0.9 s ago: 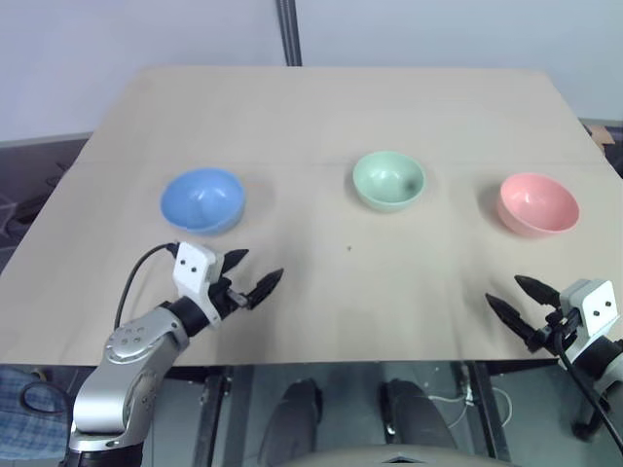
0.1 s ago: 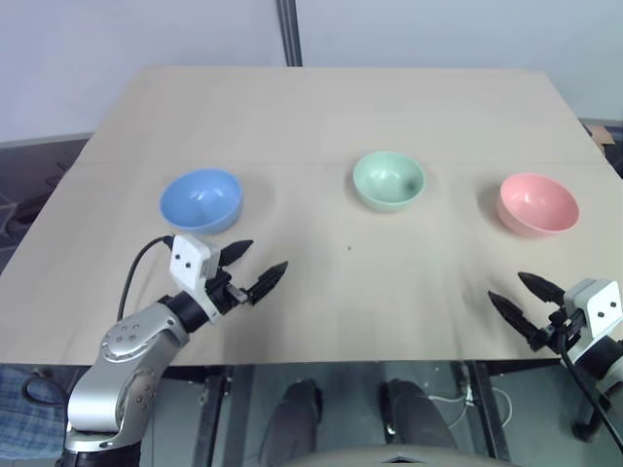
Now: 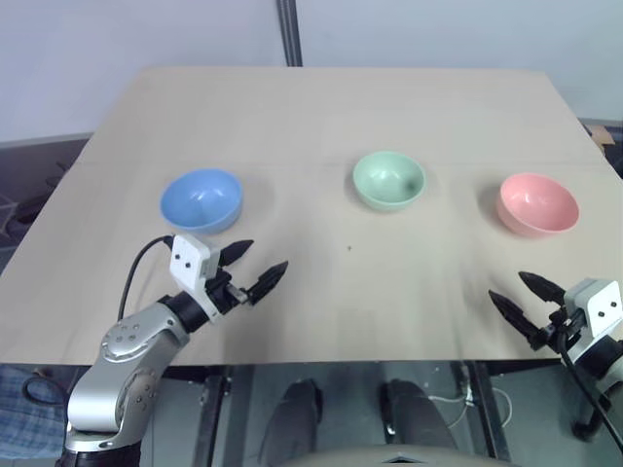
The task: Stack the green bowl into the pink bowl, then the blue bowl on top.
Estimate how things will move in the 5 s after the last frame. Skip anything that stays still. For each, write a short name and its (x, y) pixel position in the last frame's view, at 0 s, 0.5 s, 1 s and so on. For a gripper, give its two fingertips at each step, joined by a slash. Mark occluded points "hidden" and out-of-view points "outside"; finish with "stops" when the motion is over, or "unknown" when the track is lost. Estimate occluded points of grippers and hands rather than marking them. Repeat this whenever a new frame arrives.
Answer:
pink bowl: (537, 204) (537, 204) (537, 204) (532, 200) (474, 215) (398, 242) (362, 256) stops
green bowl: (388, 181) (388, 181) (388, 181) (388, 181) (388, 181) (388, 181) (388, 180) (387, 179) (386, 174) (391, 168) (369, 168)
left gripper: (254, 240)/(288, 261) (289, 229)/(314, 265) (309, 211)/(326, 257) (314, 221)/(327, 273) (310, 231)/(322, 283) (298, 239)/(309, 288) (283, 242)/(295, 287) (264, 236)/(282, 276) (247, 230)/(271, 265) (244, 222)/(269, 257) (243, 209)/(266, 247)
right gripper: (488, 290)/(518, 271) (505, 250)/(540, 233) (506, 227)/(537, 210) (492, 224)/(510, 210) (447, 247)/(460, 236) (382, 285)/(387, 271) (361, 288)/(365, 254) (371, 212)/(385, 178) (359, 207)/(369, 185) (365, 198)/(370, 184) (353, 208)/(364, 196)

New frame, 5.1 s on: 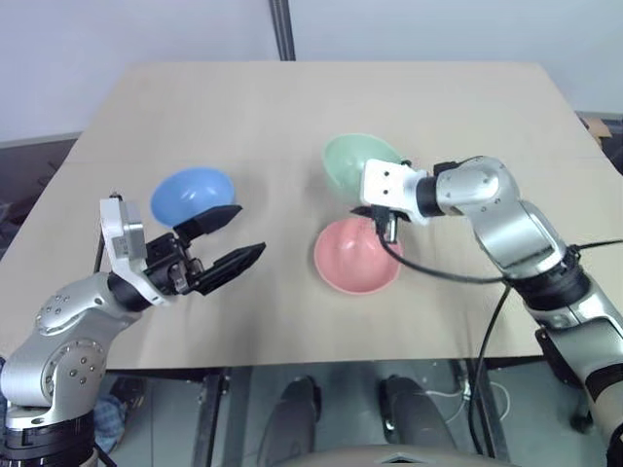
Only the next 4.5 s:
green bowl: (363, 168) (358, 210) (361, 246) (361, 253) stops
blue bowl: (195, 199) (197, 197) (197, 197) (197, 197) (197, 197) (212, 189) (237, 174) (297, 161) (329, 203) (360, 244)
left gripper: (242, 206)/(266, 244) (252, 198)/(272, 234) (259, 186)/(277, 222) (226, 188)/(256, 214) (192, 203)/(226, 226) (210, 200)/(239, 222) (239, 189)/(262, 206) (295, 183)/(311, 198) (332, 182)/(335, 221) (369, 181)/(359, 243)
right gripper: (349, 211)/(362, 199) (346, 243)/(357, 220) (340, 248)/(347, 201) (442, 226)/(458, 186) (458, 228)/(471, 182) (451, 232)/(464, 185) (450, 233)/(465, 186) (450, 233)/(465, 188) (449, 237)/(464, 191) (448, 241)/(462, 194)

